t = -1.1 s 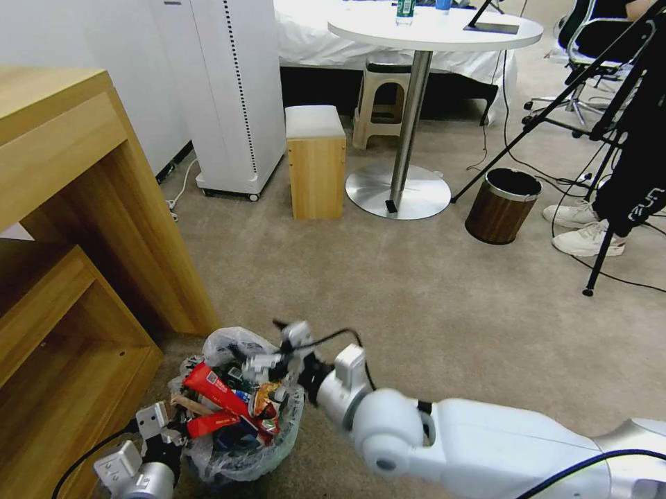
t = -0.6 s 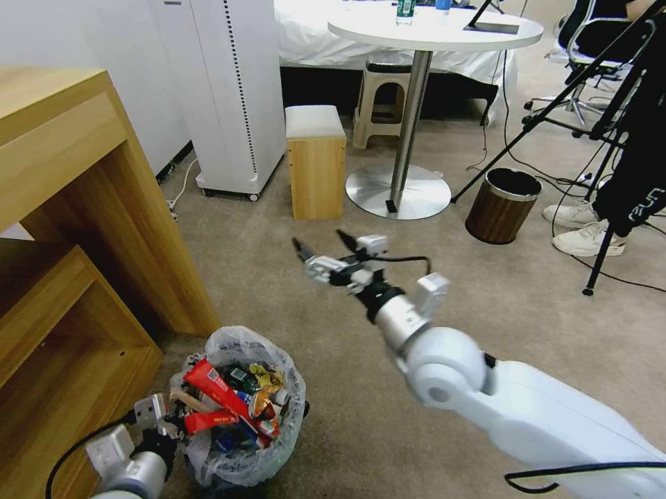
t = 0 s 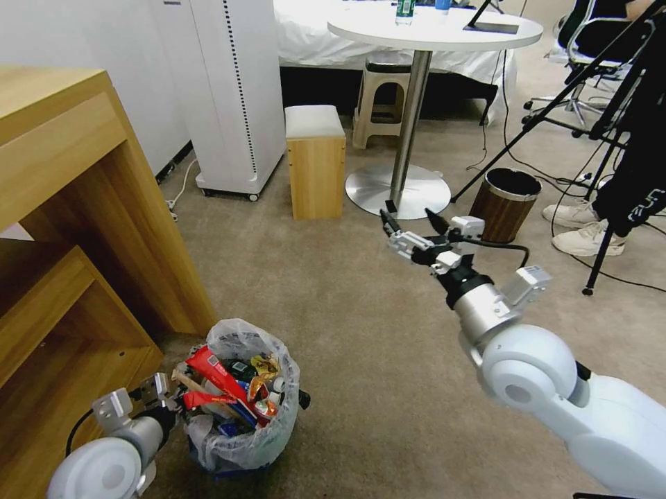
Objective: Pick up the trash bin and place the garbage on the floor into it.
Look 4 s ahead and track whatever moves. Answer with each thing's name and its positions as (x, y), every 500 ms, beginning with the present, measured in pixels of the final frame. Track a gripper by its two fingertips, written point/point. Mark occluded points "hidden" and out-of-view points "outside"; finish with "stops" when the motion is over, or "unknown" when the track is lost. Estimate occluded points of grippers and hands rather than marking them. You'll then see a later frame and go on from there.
blue trash bin with plastic liner: (239, 398) (244, 395) (249, 392) stops
robot's left gripper: (199, 389)/(199, 389) (204, 389)/(205, 389) (209, 387)/(215, 384) (196, 381)/(222, 369) (167, 370)/(209, 354) (139, 329)/(187, 314) (132, 337)/(187, 324) (139, 355)/(197, 345) (141, 362)/(198, 354)
robot's right gripper: (430, 211)/(385, 211) (443, 207)/(399, 206) (448, 211)/(403, 210) (444, 214)/(400, 213) (447, 216)/(402, 216) (522, 187)/(472, 178) outside/(600, 178) (553, 284)/(500, 272) (543, 281)/(490, 269)

